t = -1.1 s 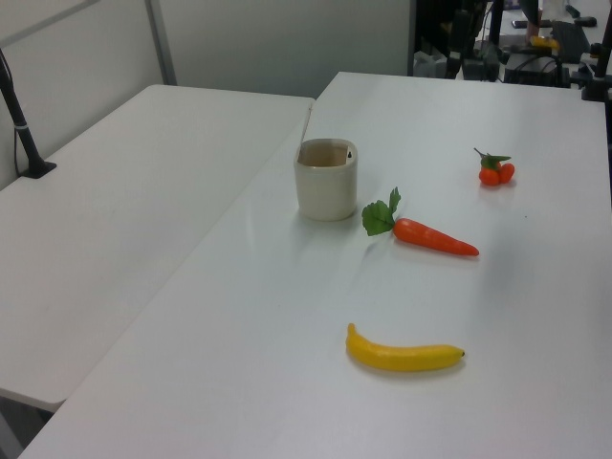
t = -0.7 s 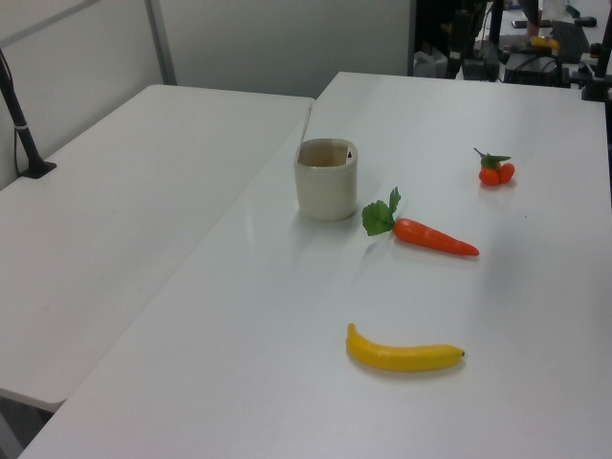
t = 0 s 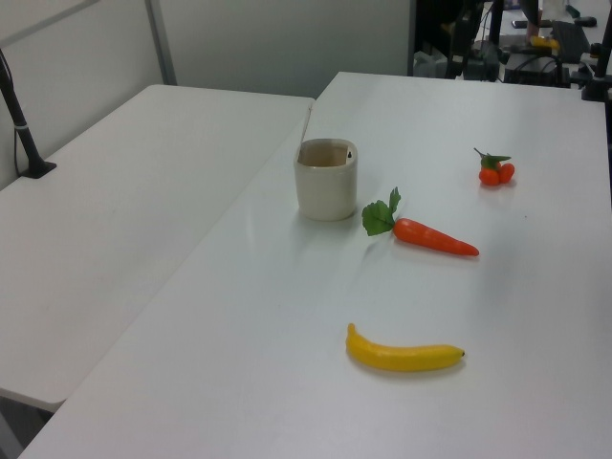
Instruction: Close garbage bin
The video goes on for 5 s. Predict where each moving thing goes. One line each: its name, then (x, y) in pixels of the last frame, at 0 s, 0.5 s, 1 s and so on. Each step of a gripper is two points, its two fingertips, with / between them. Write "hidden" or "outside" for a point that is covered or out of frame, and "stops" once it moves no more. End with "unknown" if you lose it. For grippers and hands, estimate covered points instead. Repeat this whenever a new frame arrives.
white garbage bin lid: (304, 132) (304, 132) (304, 132) (304, 132) (304, 132) (304, 132) (304, 132) (308, 135) (316, 142) (324, 151) (327, 153)
gripper: (460, 66)/(454, 75) (450, 73)/(450, 73) (409, 73)/(409, 73) (359, 66)/(359, 66) (322, 76)/(322, 76) (298, 91)/(298, 91) (296, 100)/(296, 100) (307, 108)/(307, 108) (329, 121)/(329, 121) (339, 138)/(339, 138) (344, 148)/(344, 148)

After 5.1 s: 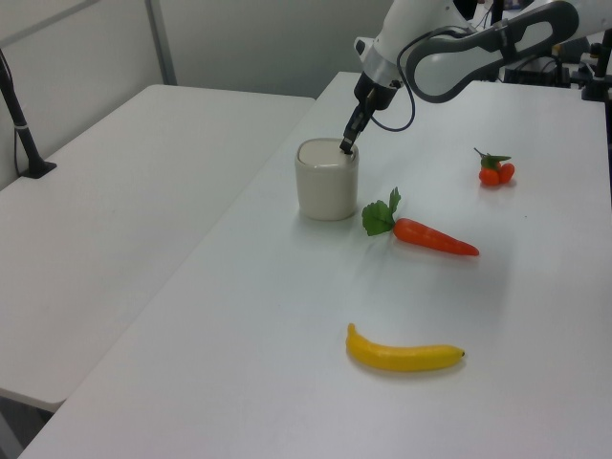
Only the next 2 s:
gripper: (344, 149)/(344, 149) (346, 145)/(346, 145) (390, 97)/(382, 104) (464, 54)/(450, 64) (466, 53)/(455, 65)

